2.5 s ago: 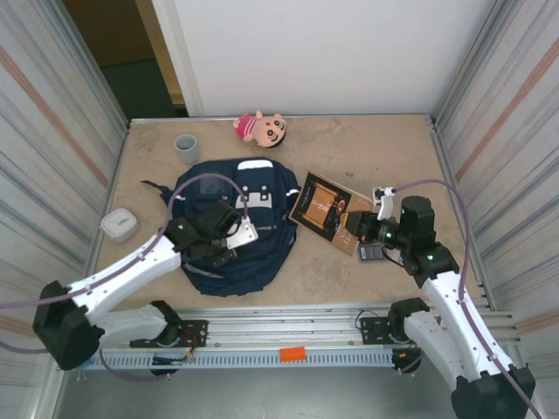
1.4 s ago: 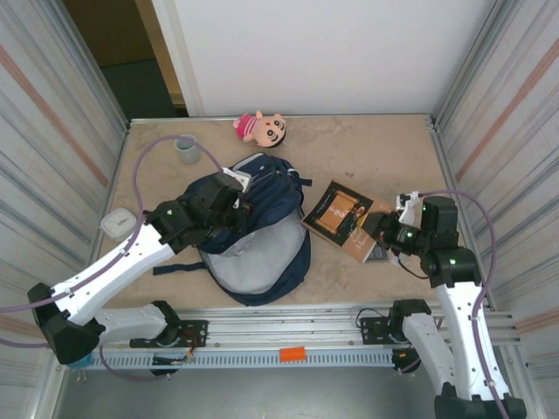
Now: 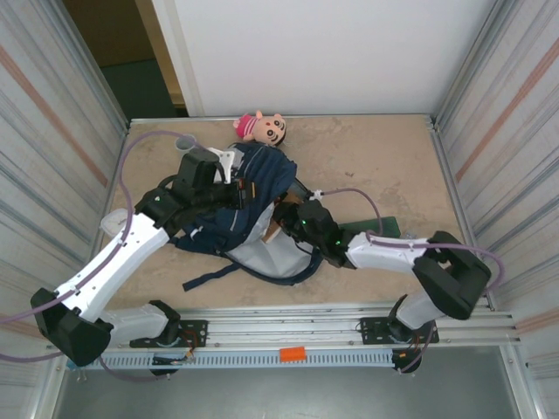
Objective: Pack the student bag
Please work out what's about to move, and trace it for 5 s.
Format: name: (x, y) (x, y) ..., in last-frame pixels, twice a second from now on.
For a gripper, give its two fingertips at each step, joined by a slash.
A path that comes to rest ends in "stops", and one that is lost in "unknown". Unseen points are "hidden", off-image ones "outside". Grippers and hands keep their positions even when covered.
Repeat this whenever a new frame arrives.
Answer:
navy blue backpack: (242, 216) (242, 208) (238, 210) (238, 213) (241, 213) (242, 214) (239, 216) (236, 219) (237, 221) (241, 226) (243, 228)
orange and black book: (269, 210) (260, 205) (272, 207) (271, 211) (260, 211) (252, 208) (247, 209) (243, 211) hidden hidden hidden
left gripper: (255, 191)/(255, 188) (247, 185)/(247, 181) (239, 183)/(239, 180) (240, 182)/(240, 178) (243, 181)/(243, 177) (243, 180)/(243, 177) (241, 189)/(241, 185) (240, 198)/(240, 195) (247, 205)/(248, 201) (260, 218)/(262, 214) (255, 218)/(256, 214)
right gripper: (274, 210)/(275, 216) (269, 207)/(270, 212) (279, 209)/(280, 215) (275, 212)/(276, 218) (268, 210)/(269, 216) (268, 205)/(269, 211) (289, 209)/(289, 216) (310, 217)/(309, 226) (311, 233)/(310, 240) (308, 253)/(306, 259) (299, 268)/(297, 274)

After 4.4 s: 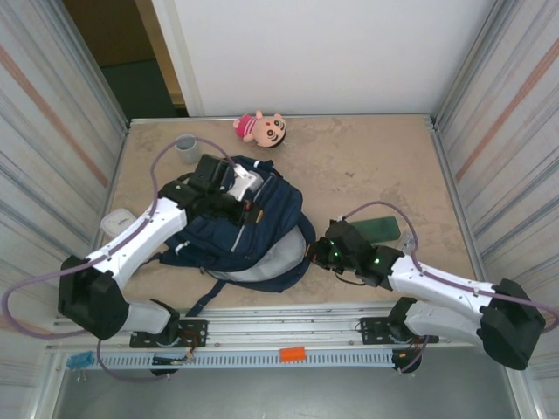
navy blue backpack: (240, 226) (242, 228) (245, 229) (246, 225) (247, 217) (248, 211) stops
left gripper: (261, 217)/(263, 214) (256, 218)/(257, 214) (251, 219)/(251, 215) (243, 225)/(242, 218) (233, 234)/(229, 222) (226, 243)/(214, 234) (224, 245)/(200, 241) (226, 249)/(202, 246) (228, 251)/(208, 247) (248, 253)/(232, 245) (268, 255)/(256, 244)
right gripper: (309, 250)/(307, 256) (301, 265)/(299, 271) (292, 280)/(290, 286) (292, 271)/(291, 276) (297, 245)/(298, 250) (304, 222)/(304, 228) (305, 210)/(304, 216) (305, 206)/(305, 212) (304, 205)/(303, 212) (303, 213)/(303, 220) (302, 222)/(303, 229)

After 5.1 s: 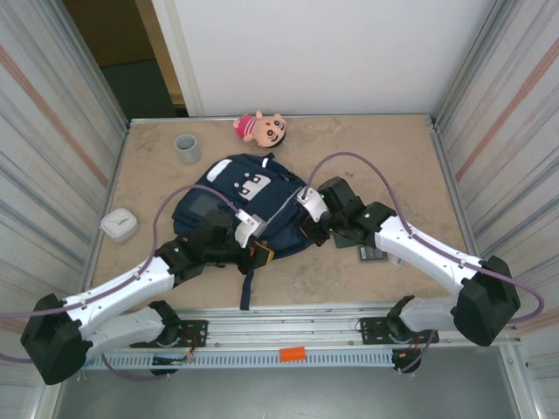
navy blue backpack: (245, 209) (246, 211) (248, 211) (251, 210) (254, 213) (258, 215) stops
left gripper: (272, 256)/(260, 244) (256, 259)/(241, 234) (250, 258)/(237, 236) (251, 255)/(242, 244) (251, 254)/(246, 250) (250, 253)/(245, 251) (249, 253)/(245, 251) (249, 252)/(245, 250) (250, 252)/(245, 249) (250, 251)/(245, 248) (247, 242)/(230, 235)
right gripper: (301, 223)/(303, 230) (304, 225)/(304, 232) (307, 224)/(305, 233) (306, 228)/(305, 237) (287, 244)/(291, 253) (255, 235)/(260, 245) (244, 245)/(247, 252) (265, 236)/(267, 244) (287, 226)/(287, 235) (318, 217)/(319, 227) (321, 219)/(323, 233)

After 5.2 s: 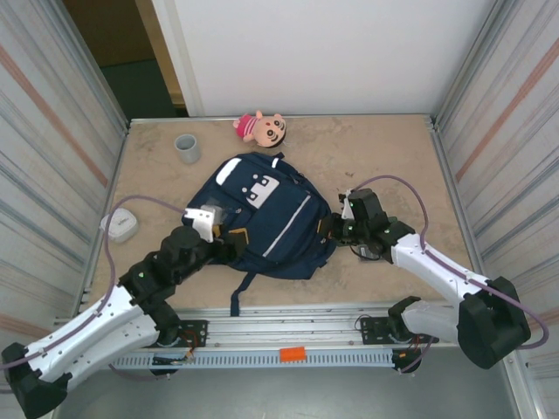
navy blue backpack: (259, 218) (255, 221) (251, 223) (248, 225) (247, 225) (246, 225) (243, 224) (240, 224) (243, 223) (246, 225) (247, 230)
left gripper: (246, 237)/(220, 227) (233, 235)/(214, 226) (219, 232)/(209, 226) (209, 234)/(207, 228) (216, 255)/(217, 244) (223, 277)/(228, 259) (221, 286)/(227, 267) (206, 277)/(210, 264) (196, 261)/(198, 251) (202, 241)/(202, 234) (250, 238)/(249, 228)
right gripper: (319, 222)/(321, 239) (300, 233)/(303, 250) (281, 245)/(285, 261) (266, 253)/(269, 269) (262, 251)/(266, 267) (259, 249)/(262, 264) (263, 245)/(266, 261) (284, 238)/(285, 252) (309, 224)/(308, 231) (308, 217)/(307, 227) (297, 216)/(297, 234)

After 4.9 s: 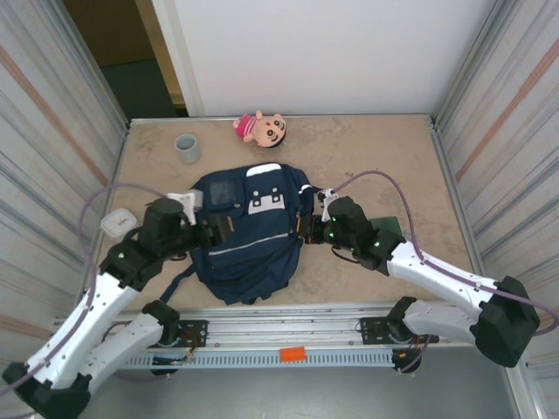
left gripper: (232, 229)/(230, 219) (283, 250)/(280, 239) (285, 243)/(281, 235) (276, 240)/(272, 234) (277, 238)/(266, 226) (251, 236)/(244, 223) (233, 234)/(229, 224) (243, 230)/(241, 221) (258, 235)/(249, 219) (256, 243)/(238, 218) (255, 244)/(234, 215)
right gripper: (298, 216)/(298, 234) (296, 216)/(296, 235) (301, 209)/(300, 217) (299, 199)/(298, 204) (315, 194)/(313, 199) (302, 211)/(302, 220) (291, 221)/(291, 232) (296, 210)/(295, 220) (293, 212)/(293, 224) (277, 229)/(280, 241) (277, 233)/(280, 244)

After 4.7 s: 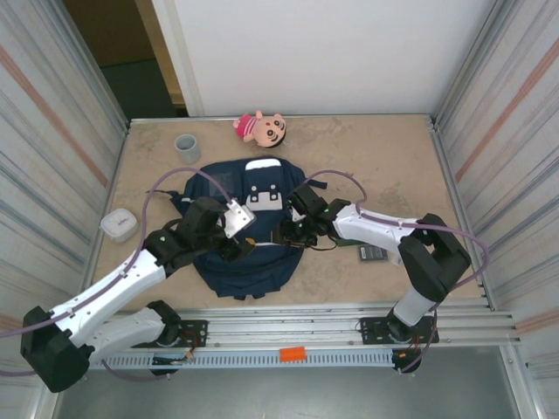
navy blue backpack: (245, 225) (244, 224) (235, 221) (238, 222) (237, 222) (236, 221) (236, 220) (236, 219) (237, 218) stops
left gripper: (254, 243)/(235, 215) (255, 244)/(234, 216) (258, 251)/(238, 215) (262, 255)/(245, 220) (253, 251)/(232, 212) (251, 254)/(230, 216) (251, 251)/(233, 220) (253, 245)/(240, 225) (254, 239)/(247, 230) (249, 223)/(244, 216) (246, 211)/(243, 206)
right gripper: (273, 232)/(277, 244) (280, 233)/(282, 244) (273, 216)/(276, 226) (271, 201)/(273, 213) (264, 230)/(270, 244) (268, 231)/(272, 242) (269, 226)/(272, 236) (268, 217)/(270, 227) (268, 209)/(268, 218) (272, 225)/(271, 236) (275, 238)/(274, 250)

